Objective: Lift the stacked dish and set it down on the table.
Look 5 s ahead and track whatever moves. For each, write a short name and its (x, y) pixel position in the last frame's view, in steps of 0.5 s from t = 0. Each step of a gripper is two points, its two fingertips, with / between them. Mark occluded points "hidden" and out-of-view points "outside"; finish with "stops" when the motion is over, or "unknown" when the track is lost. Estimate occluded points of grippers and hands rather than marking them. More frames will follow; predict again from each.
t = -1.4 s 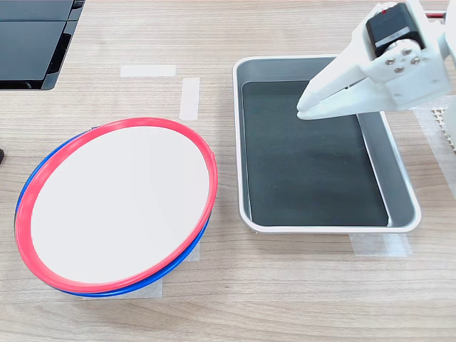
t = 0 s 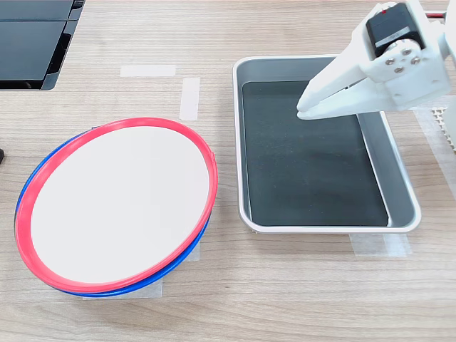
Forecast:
white dish with red rim: (116, 205) (116, 205) (116, 205) (116, 205) (110, 203) (103, 200) (105, 188) (114, 43) (130, 46) (141, 65) (138, 67)
gripper: (304, 77)/(304, 77) (304, 81)/(305, 82) (283, 81)/(290, 86) (219, 133)/(236, 135) (187, 162)/(204, 162) (173, 182)/(180, 181) (177, 163)/(178, 163) (179, 45)/(179, 46) (181, 52)/(182, 52) (188, 76)/(189, 76) (185, 84)/(186, 84)

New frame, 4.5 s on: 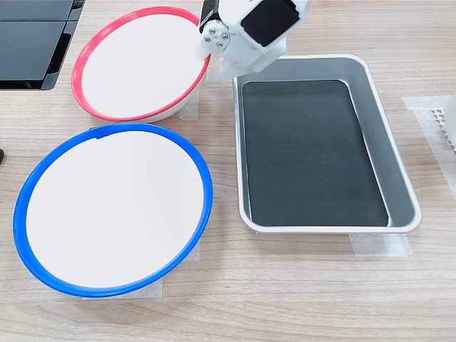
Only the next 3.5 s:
gripper: (188, 76)/(189, 76) (185, 84)/(186, 84) (193, 78)/(203, 82) (242, 48)/(252, 52) (292, 48)/(292, 48) (304, 77)/(304, 77) stops

